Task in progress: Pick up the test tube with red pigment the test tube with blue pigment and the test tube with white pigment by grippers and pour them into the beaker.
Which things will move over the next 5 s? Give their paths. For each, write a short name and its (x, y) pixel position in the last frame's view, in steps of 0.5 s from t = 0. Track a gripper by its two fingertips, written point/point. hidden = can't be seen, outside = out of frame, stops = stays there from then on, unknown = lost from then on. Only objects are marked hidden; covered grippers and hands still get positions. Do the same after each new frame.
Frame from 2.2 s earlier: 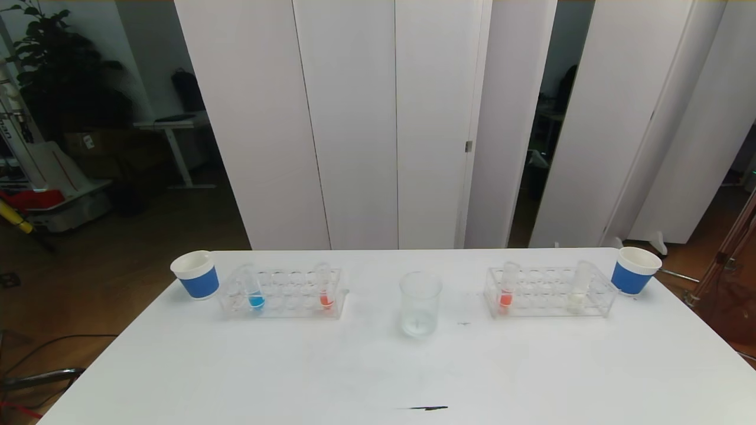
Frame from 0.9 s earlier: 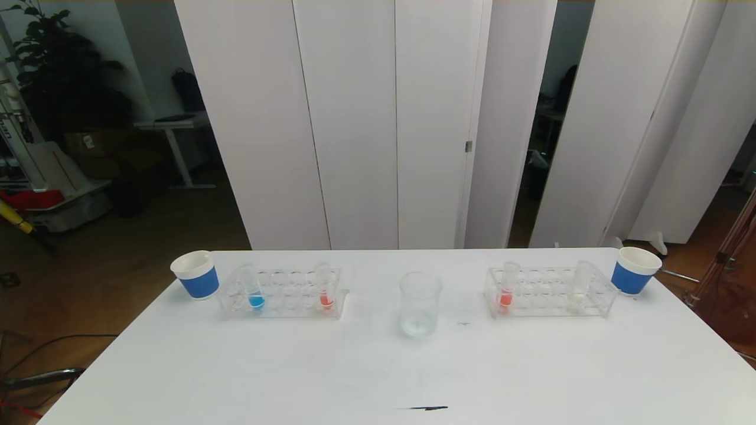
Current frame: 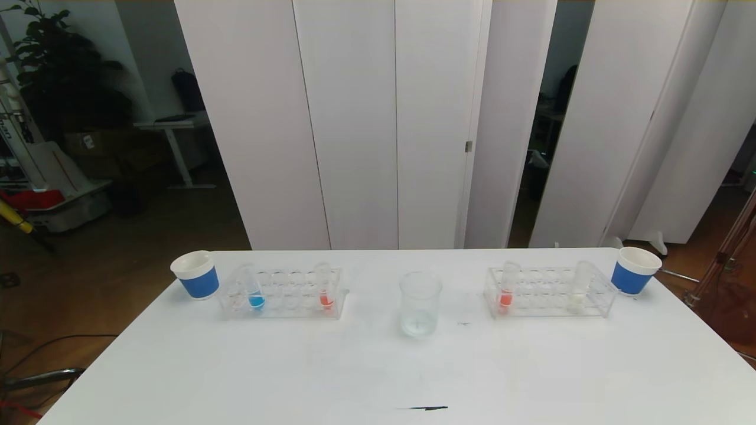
right gripper: outside outside outside (627, 196)/(704, 189) (564, 242)/(634, 237) (532, 270)/(594, 265) (505, 274)/(560, 270) (490, 271)/(538, 269) (492, 270)/(531, 269) (495, 270)/(524, 269) (496, 269)/(520, 269)

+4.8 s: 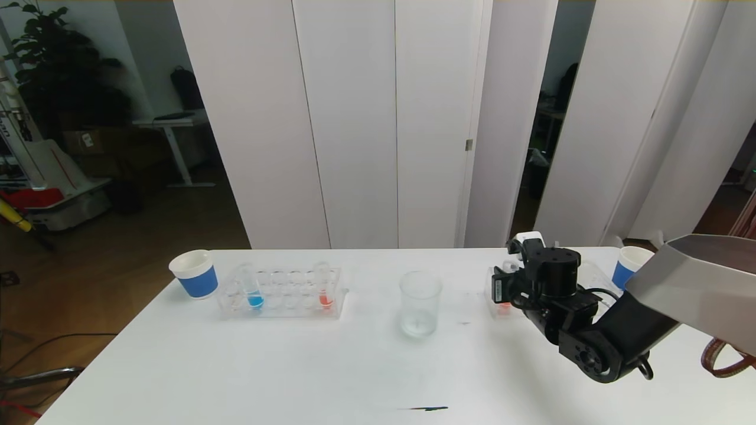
test tube with red pigment: (508, 288) (508, 286) (509, 284) (511, 255) (485, 195) (465, 203) (452, 218) (451, 221) (453, 224) (449, 225) (445, 223)
right gripper: (496, 269)/(520, 269) (497, 268)/(521, 268) (497, 267)/(522, 267) (498, 238)/(524, 238) (470, 178)/(494, 177) (448, 189)/(464, 183) (432, 208)/(444, 196) (431, 219)/(440, 203) (434, 229)/(440, 209) (431, 231)/(434, 213) (427, 231)/(427, 215)

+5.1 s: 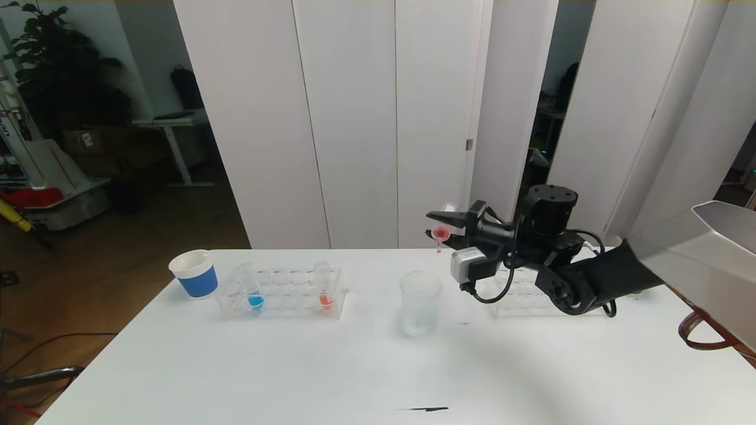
test tube with red pigment: (444, 223) (439, 221) (438, 219) (439, 216) (446, 210) (460, 205) (473, 206) (489, 207) (535, 197) (615, 174) (647, 188)
right gripper: (426, 231)/(426, 215) (422, 229)/(422, 214) (421, 228)/(421, 213) (422, 225)/(422, 209) (429, 215)/(430, 199) (444, 206)/(453, 189) (457, 201)/(477, 191) (475, 194)/(500, 191) (524, 178)/(549, 179) (607, 154)/(632, 158) (640, 169)/(664, 173)

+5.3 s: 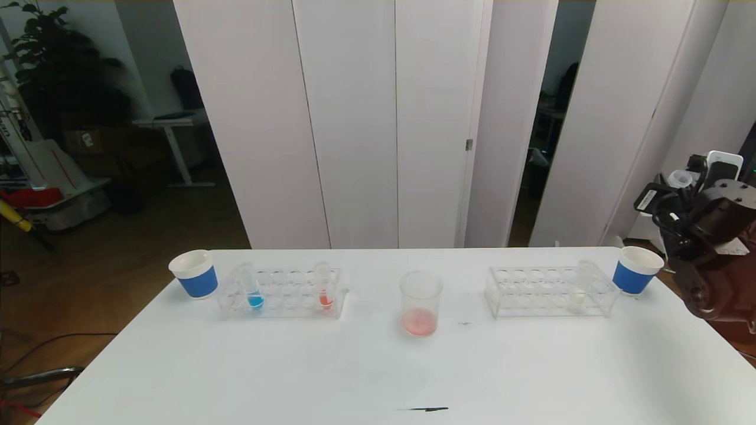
test tube with red pigment: (664, 195) (656, 215) (648, 235) (641, 253) (638, 262) (637, 268) stops
right gripper: (658, 177)/(682, 181) (646, 199)/(670, 202) (634, 221)/(658, 223) (625, 237)/(652, 238) (627, 227)/(667, 229) (636, 214)/(691, 213) (673, 190)/(735, 197) outside outside outside outside

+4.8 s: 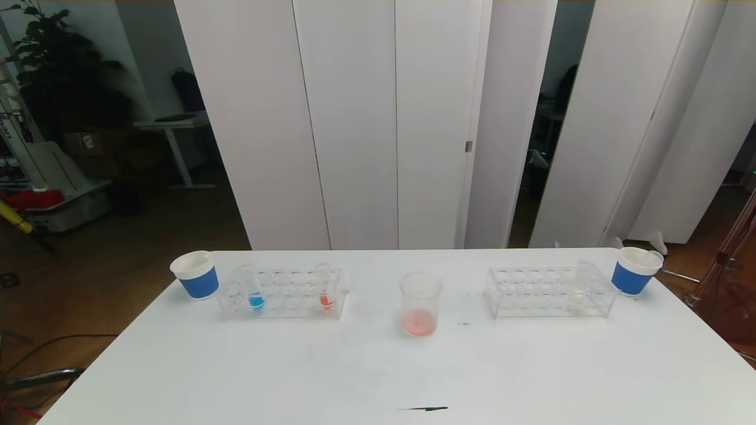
left gripper: outside outside outside outside outside outside outside (92, 240)/(2, 240) (198, 241)/(119, 236) (242, 263)/(176, 259) (254, 265)/(194, 264)

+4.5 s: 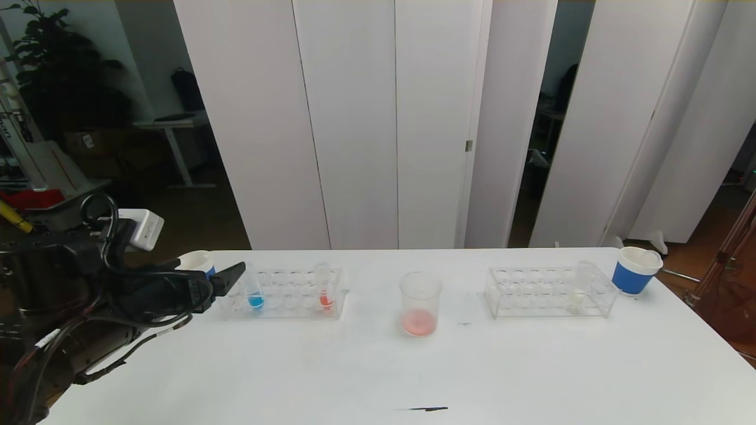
test tube with blue pigment: (252, 288) (252, 288) (252, 288) (252, 288) (251, 288) (251, 287) (249, 281) (244, 267) (240, 253) (276, 241) (327, 229)
left gripper: (244, 264)/(180, 261) (255, 265)/(195, 264) (265, 266)/(210, 267) (275, 267)/(225, 270) (271, 268)/(231, 271) (267, 270)/(237, 272) (263, 265)/(239, 267) (259, 251)/(235, 254) (255, 236)/(230, 240) (294, 226)/(270, 227) (349, 218)/(325, 214)

